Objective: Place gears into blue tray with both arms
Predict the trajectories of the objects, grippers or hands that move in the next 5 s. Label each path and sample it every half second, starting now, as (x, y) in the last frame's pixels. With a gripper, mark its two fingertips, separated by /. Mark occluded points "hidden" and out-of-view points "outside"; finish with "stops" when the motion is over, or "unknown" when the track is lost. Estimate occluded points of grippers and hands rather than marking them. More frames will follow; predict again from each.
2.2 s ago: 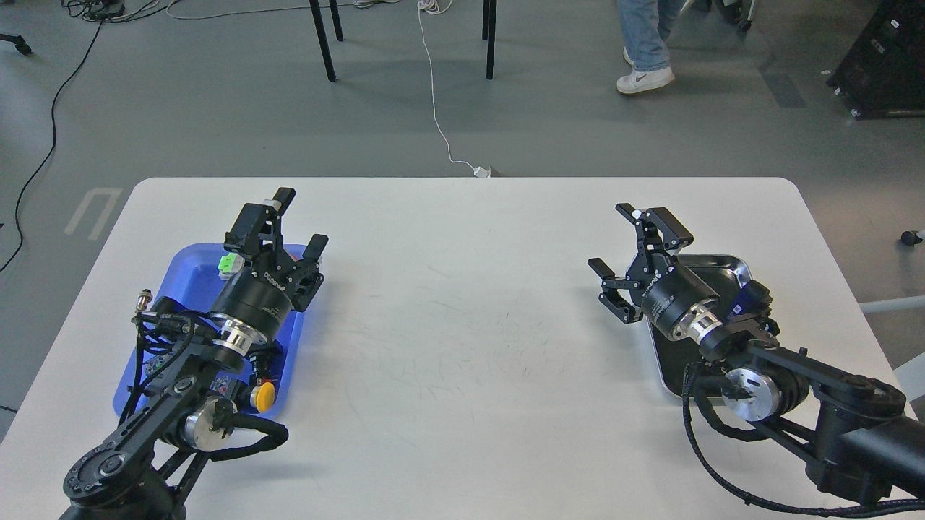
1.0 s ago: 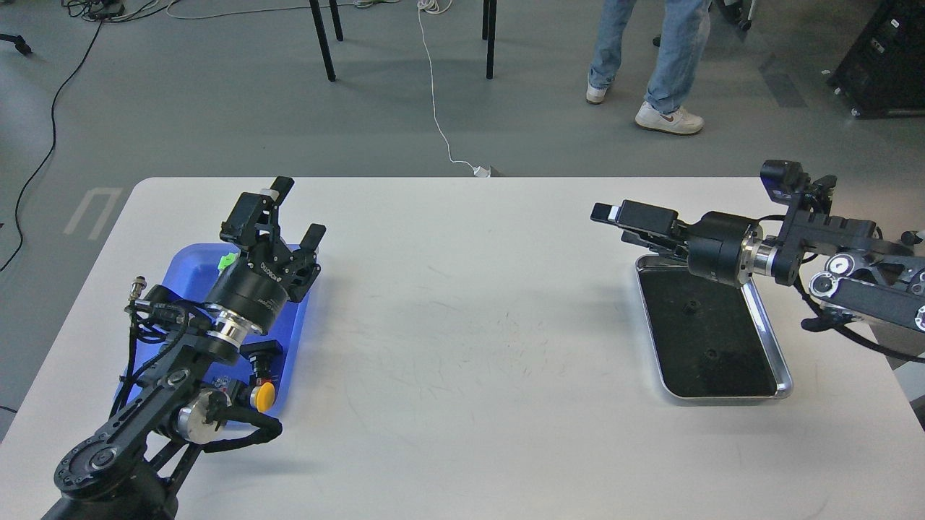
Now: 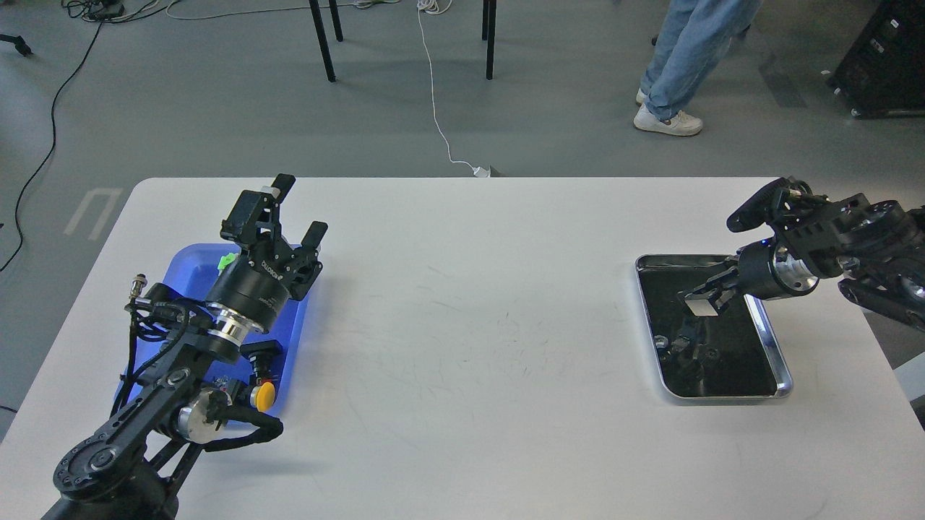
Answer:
small black gear: (691, 306) (691, 306) (689, 307) (683, 295) (646, 275) (522, 288) (470, 327) (479, 337) (484, 344) stops
robot's left gripper: (287, 179)/(320, 222) (286, 179)/(319, 222) (286, 179)/(319, 222) (287, 179)/(320, 222) (286, 179)/(319, 222) (272, 174)/(309, 216) (267, 176)/(304, 218) (266, 176)/(302, 218) (266, 177)/(302, 219) (264, 176)/(300, 218) (275, 159)/(305, 201)
robot's right gripper: (681, 301)/(707, 278) (676, 313)/(699, 293) (681, 313)/(694, 302) (684, 310)/(691, 304) (645, 263)/(653, 256) (484, 300)/(490, 291) (466, 330)/(472, 320) (473, 341)/(480, 330) (475, 359)/(495, 326) (486, 305)/(516, 269) (583, 177)/(587, 218)

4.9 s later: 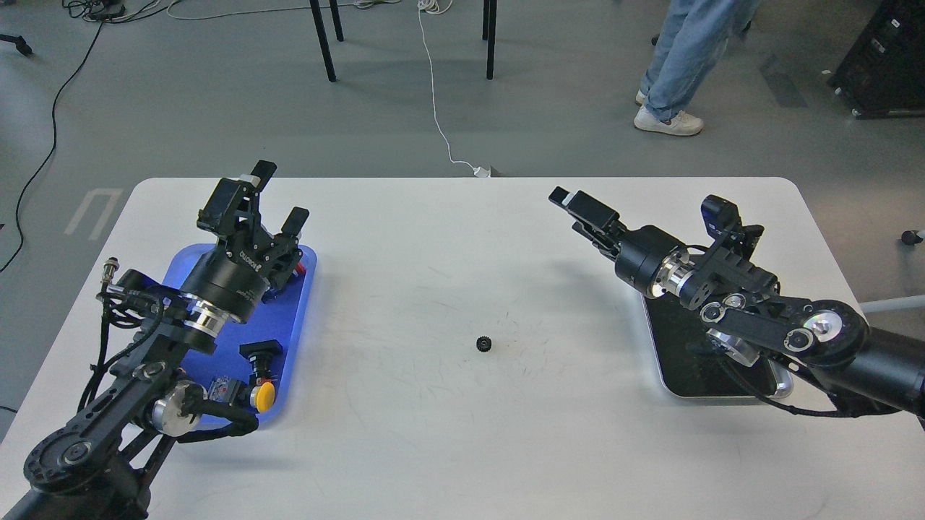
small black gear: (484, 344) (484, 344) (484, 344) (484, 344) (484, 344) (484, 344) (463, 313) (266, 283) (209, 312) (202, 321) (201, 328)
robot's left gripper: (268, 164)/(302, 207) (434, 235)/(414, 246) (498, 340)/(477, 291) (494, 355)/(480, 309) (495, 365)/(484, 329) (495, 354)/(493, 347) (471, 318)/(469, 311) (267, 284)/(261, 278) (218, 312)/(211, 306) (215, 327)/(192, 308) (257, 259)/(218, 236)
robot's right gripper: (559, 191)/(577, 221) (672, 195)/(636, 244) (722, 226)/(687, 274) (731, 221)/(695, 269) (731, 223)/(696, 271) (730, 227)/(695, 276) stops

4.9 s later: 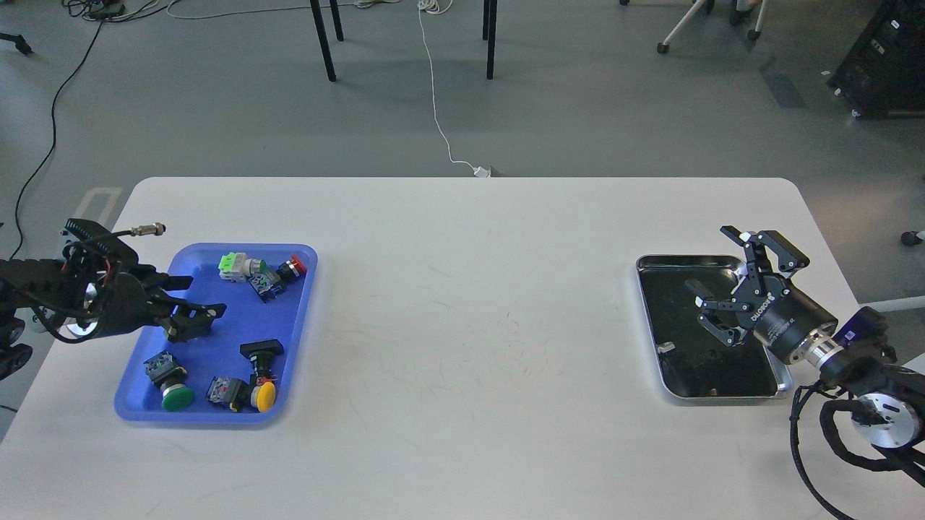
small black gear: (711, 354) (711, 354) (711, 354) (711, 354) (711, 354) (711, 354) (711, 354) (711, 354) (659, 308) (533, 300) (491, 349)
robot's left gripper: (233, 292)/(196, 265) (346, 127)/(342, 164) (325, 165)/(353, 214) (322, 175)/(351, 223) (319, 172)/(351, 220) (318, 173)/(350, 221) (318, 173)/(349, 221) (315, 171)/(348, 220) (310, 168)/(343, 216) (263, 156)/(303, 205) (247, 162)/(289, 209)
robot's right gripper: (724, 229)/(690, 278) (725, 226)/(690, 275) (729, 197)/(696, 251) (684, 263)/(723, 255) (714, 350)/(745, 311) (713, 360)/(736, 333) (706, 366)/(722, 346) (708, 363)/(716, 353) (647, 304)/(655, 294) (520, 304)/(527, 294) (490, 359)/(496, 347)

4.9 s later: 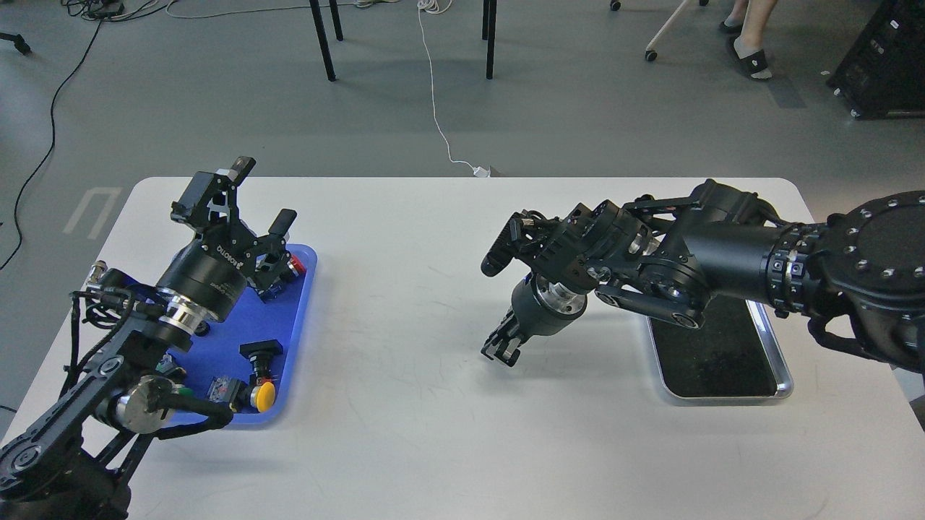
small black gear: (491, 348) (490, 354) (490, 354) (490, 354) (490, 354) (490, 354) (490, 354) (490, 354) (448, 308) (309, 281) (232, 295)
robot's left gripper: (248, 162)/(289, 210) (247, 164)/(288, 212) (241, 163)/(282, 211) (245, 146)/(281, 192) (477, 309)/(445, 280) (509, 362)/(491, 316) (504, 368)/(493, 338) (494, 360)/(490, 351) (477, 333)/(474, 326) (286, 273)/(281, 268) (239, 303)/(233, 298)
robot's right gripper: (490, 357)/(497, 345) (485, 369)/(499, 344) (494, 330)/(527, 299) (555, 196)/(563, 239) (683, 202)/(647, 249) (701, 205)/(664, 252) (702, 203)/(665, 250) (702, 202)/(665, 248) (700, 203)/(663, 249) (693, 202)/(656, 249) (691, 205)/(655, 252)

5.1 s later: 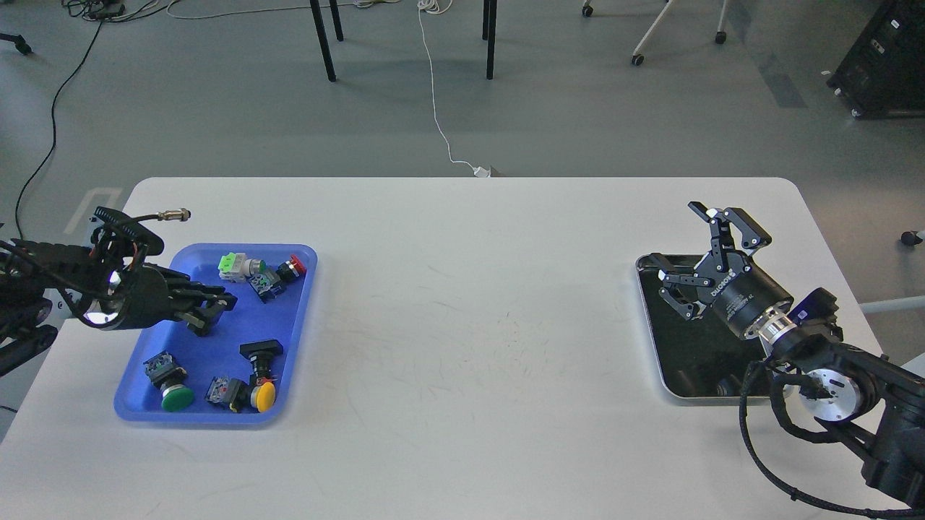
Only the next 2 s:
robot's left gripper: (232, 301)/(225, 297) (224, 289)/(215, 284) (227, 307)/(194, 289) (243, 216)/(198, 207) (263, 131)/(288, 178)
robot's right gripper: (691, 205)/(655, 252) (692, 206)/(655, 253) (692, 207)/(655, 253) (692, 189)/(655, 237) (678, 173)/(641, 222)

